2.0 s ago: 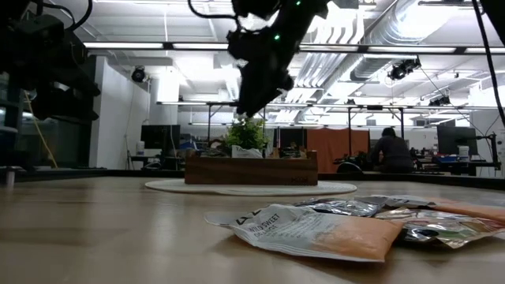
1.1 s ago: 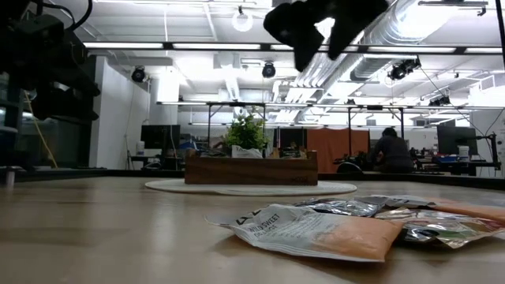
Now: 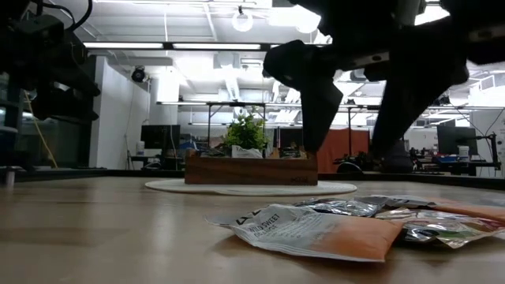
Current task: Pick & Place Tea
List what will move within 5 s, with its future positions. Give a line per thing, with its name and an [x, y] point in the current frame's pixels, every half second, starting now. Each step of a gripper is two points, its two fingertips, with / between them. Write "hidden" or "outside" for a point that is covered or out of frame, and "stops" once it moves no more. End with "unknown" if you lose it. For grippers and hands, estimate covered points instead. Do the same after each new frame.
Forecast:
dark foil tea packet: [338, 207] [338, 207] [338, 207] [342, 207] [349, 207] [317, 185] [260, 149] [215, 108] [202, 74] [203, 64] [205, 63]
robot's right gripper: [375, 157]/[312, 152] [386, 189]/[317, 174] [375, 205]/[313, 187] [370, 204]/[310, 188] [387, 225]/[329, 214] [347, 220]/[333, 217] [270, 180]/[269, 180] [226, 121]/[227, 122] [194, 68]/[195, 69] [202, 65]/[204, 66] [206, 70]/[208, 71]

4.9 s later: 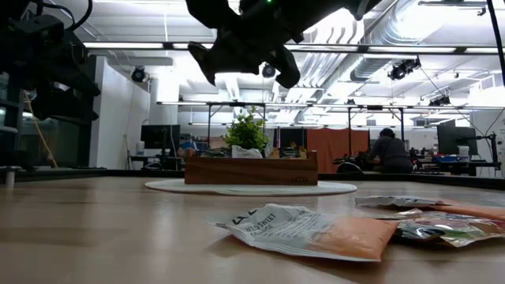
dark foil tea packet: [204, 62] [208, 68] [208, 70] [204, 63] [202, 50] [200, 49] [199, 49] [198, 50] [198, 51] [200, 49] [204, 45]
robot's left gripper: [97, 116]/[98, 94] [120, 76]/[113, 47] [131, 39]/[121, 8] [133, 41]/[123, 10] [156, 23]/outside [181, 30]/[186, 15] [188, 55]/[196, 35] [189, 52]/[195, 36] [192, 44]/[192, 43] stops
robot's right gripper: [204, 68]/[205, 69] [210, 74]/[211, 75] [207, 77]/[208, 77] [200, 60]/[201, 60] [204, 56]/[205, 56] [202, 55]/[203, 55] [200, 55]/[201, 55] [200, 55]/[201, 55] [200, 56]/[201, 56] [197, 51]/[206, 54] [192, 30]/[210, 38]

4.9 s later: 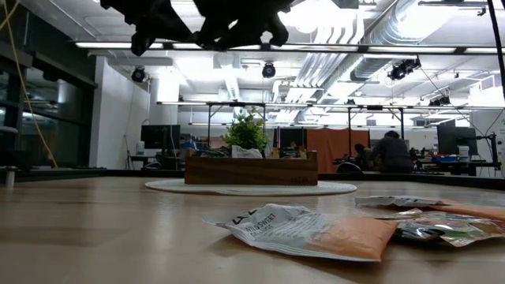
dark foil tea packet: [204, 42] [203, 55] [196, 61] [189, 82] [195, 109] [210, 127] [207, 140] [201, 151] [203, 155] [204, 159] [204, 160]
robot's left gripper: [194, 41]/[194, 41] [194, 43]/[194, 43] [188, 40]/[188, 40] [182, 62]/[182, 62] [190, 101]/[190, 101] [206, 113]/[206, 113] [204, 126]/[204, 126] [200, 138]/[200, 138] [202, 142]/[202, 142] [205, 143]/[200, 143] [224, 104]/[222, 104]
robot's right gripper: [197, 37]/[214, 43] [178, 15]/[198, 31] outside outside outside stops

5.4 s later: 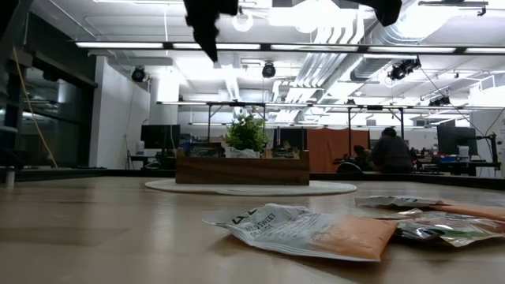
robot's left gripper: [215, 63]/[215, 56] [195, 7]/outside outside [134, 1]/outside [113, 48]/[100, 17] [96, 77]/[87, 61] [99, 89]/[92, 76] [97, 90]/[90, 77] [77, 90]/[65, 74] [75, 89]/[62, 73] [81, 87]/[70, 71]
robot's right gripper: outside outside outside outside/[346, 3] outside/[344, 32] [363, 26]/[351, 80] [360, 90]/[333, 138] [293, 139]/[272, 156] [300, 149]/[267, 154] [322, 170]/[269, 171] [333, 181]/[276, 182]

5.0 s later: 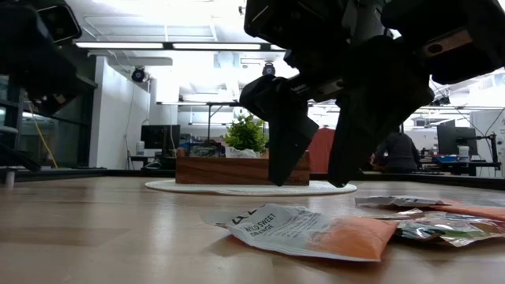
white and orange tea packet: [304, 232] [304, 232] [304, 232] [304, 232] [305, 231] [307, 231] [286, 223] [230, 204] [202, 183] [218, 136] [234, 88]
colorful foil tea packet: [442, 228] [442, 228] [442, 228] [441, 228] [440, 227] [439, 226] [421, 224] [402, 222] stops
robot's left gripper: [81, 87]/[70, 71] [89, 93]/[77, 82] [107, 85]/[99, 77] [102, 78]/[92, 66] [113, 77]/[101, 65] [108, 96]/[96, 86] [107, 102]/[96, 91] stops
robot's right gripper: [333, 181]/[276, 182] [322, 176]/[267, 178] [313, 171]/[259, 177] [312, 180]/[257, 185] [312, 178]/[258, 185] [324, 212]/[268, 212] [301, 209]/[266, 209] [229, 184]/[228, 184] [209, 154]/[209, 154] [223, 61]/[223, 61] [251, 26]/[251, 26]

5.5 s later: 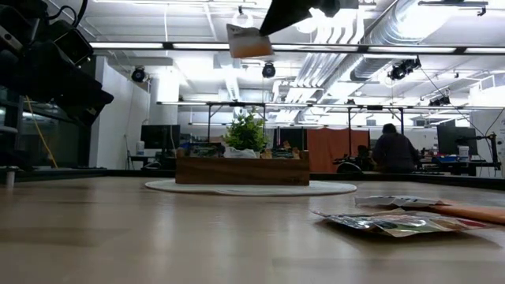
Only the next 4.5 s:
white and orange tea packet: [249, 41] [254, 65] [243, 92] [253, 118] [247, 134] [242, 149] [241, 153] [241, 161] stops
robot's right gripper: [262, 34]/[262, 34] [263, 56]/[263, 56] [254, 86]/[254, 86] [264, 112]/[264, 112] [252, 132]/[252, 132] [253, 141]/[253, 141] [250, 143]/[250, 143] [247, 143]/[252, 143] [246, 117]/[256, 119] [278, 83]/[284, 89]

